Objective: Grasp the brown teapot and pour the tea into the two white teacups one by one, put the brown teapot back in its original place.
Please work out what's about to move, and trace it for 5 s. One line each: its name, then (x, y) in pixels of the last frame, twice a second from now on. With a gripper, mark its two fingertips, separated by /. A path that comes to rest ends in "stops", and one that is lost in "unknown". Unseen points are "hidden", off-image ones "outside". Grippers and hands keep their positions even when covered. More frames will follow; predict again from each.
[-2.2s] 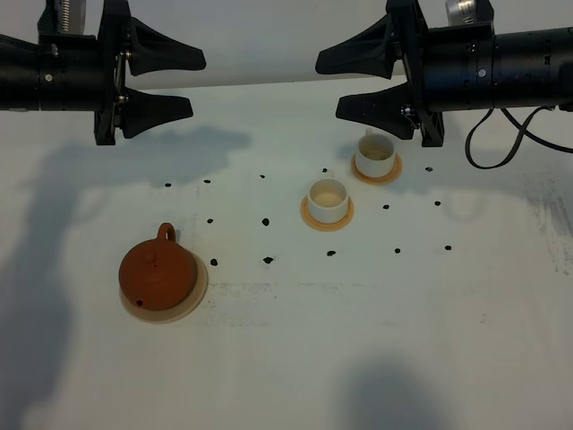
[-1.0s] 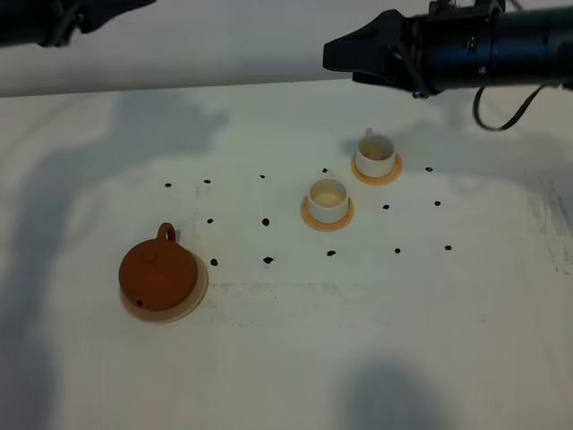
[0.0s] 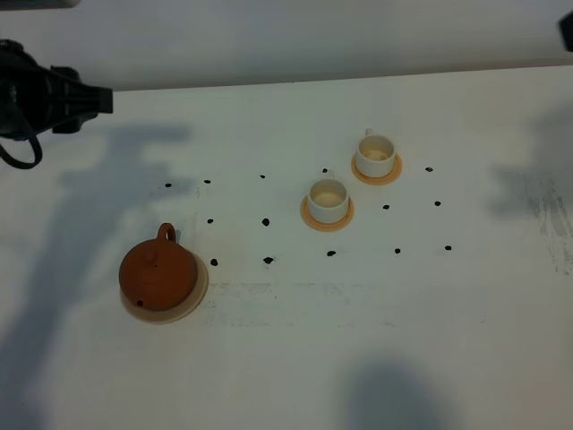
left gripper: (111, 101)/(94, 114) (101, 119)/(80, 137) (117, 130)/(96, 147) (134, 140)/(111, 158) (147, 144)/(123, 162) (152, 144)/(128, 162) (161, 154)/(137, 172) (173, 165)/(150, 185) (184, 172)/(163, 195) (192, 183)/(172, 206) (198, 196)/(177, 219)

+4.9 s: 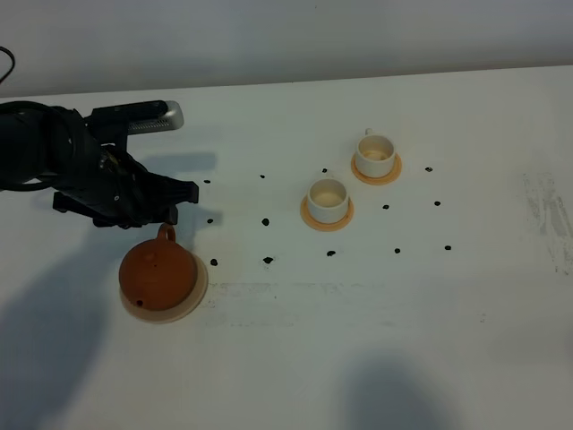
brown teapot: (158, 272) (157, 272) (156, 272) (155, 270) (155, 268) (153, 269) (150, 271) (148, 269) stops
large round beige coaster: (164, 285) (164, 285) (163, 284) (162, 282) (162, 279) (160, 280) (156, 282) (155, 281) stops
left gripper: (197, 193)/(176, 216) (198, 203)/(177, 224) (196, 205)/(172, 225) (190, 213)/(164, 230) (185, 214)/(155, 229) (180, 220)/(149, 233) (172, 225)/(140, 237) (166, 230)/(133, 239) (158, 234)/(124, 242) (151, 232)/(114, 240) (148, 227)/(112, 238)

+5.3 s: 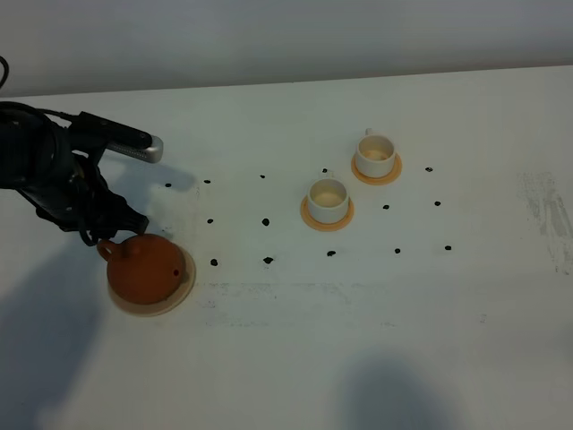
brown teapot: (145, 269) (138, 270) (135, 271) (133, 273) (130, 275) (129, 275) (132, 278) (135, 281) stops
large round beige coaster: (151, 279) (145, 280) (142, 281) (140, 283) (136, 284) (135, 285) (136, 288) (138, 291) stops
left gripper: (146, 225)/(111, 236) (142, 238)/(106, 251) (136, 243)/(100, 258) (132, 244)/(95, 263) (125, 251)/(87, 275) (124, 256)/(86, 278) (127, 268)/(89, 293) (130, 281)/(92, 310) (129, 271)/(94, 297) (134, 274)/(104, 294) (119, 303)/(91, 321)

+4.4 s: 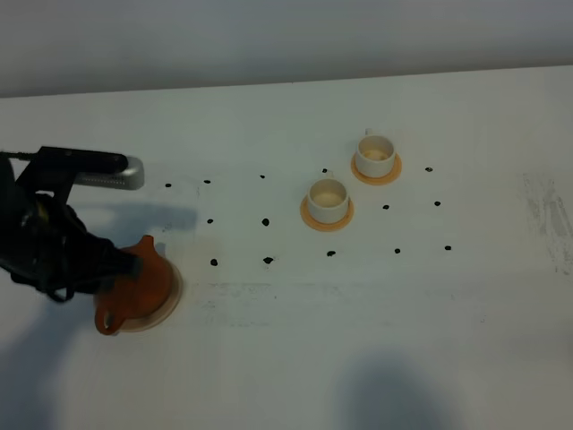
brown teapot: (134, 282) (134, 282) (135, 282) (135, 282) (135, 282) (136, 282) (137, 281) (137, 280) (137, 273) (157, 226) (176, 178)
left gripper: (139, 266)/(107, 287) (117, 303)/(90, 322) (126, 302)/(98, 321) (136, 301)/(106, 320) (144, 302)/(112, 319) (149, 304)/(115, 320) (152, 305)/(118, 321) (146, 314)/(110, 320) (137, 314)/(104, 310) (150, 266)/(124, 254) (162, 219)/(144, 199)

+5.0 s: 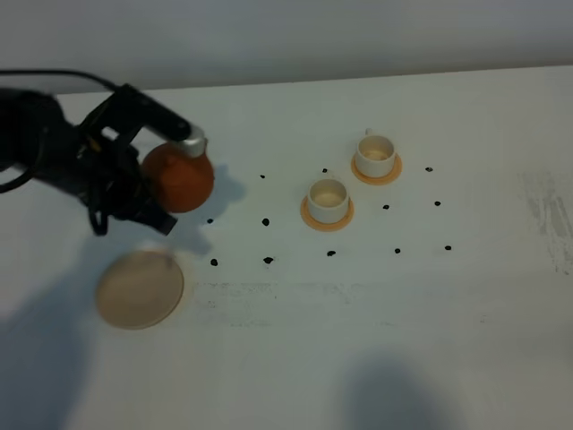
brown teapot: (176, 178) (218, 178) (259, 178) (269, 179) (263, 179) (266, 178) (273, 174) (273, 169) (276, 165) stops
left gripper: (162, 219)/(144, 199) (199, 211)/(185, 194) (236, 204)/(225, 190) (240, 199)/(234, 187) (228, 193)/(224, 182) (230, 186)/(228, 176) (236, 179)/(234, 169) (235, 172)/(234, 162) (238, 165)/(238, 155) (242, 160)/(243, 150) (243, 155)/(245, 145)

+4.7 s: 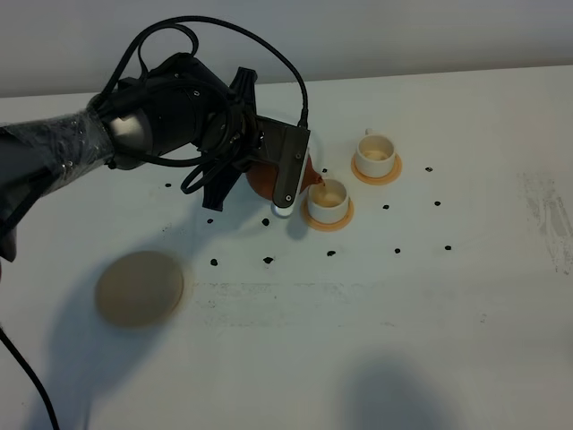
brown teapot: (279, 167) (278, 163) (277, 159) (278, 156) (278, 151) (279, 149) (280, 146) stops
left gripper: (243, 159)/(244, 149) (243, 153)/(246, 143) (244, 147)/(247, 138) (245, 143)/(249, 133) (245, 139)/(249, 129) (247, 135)/(252, 125) (248, 131)/(254, 122) stops

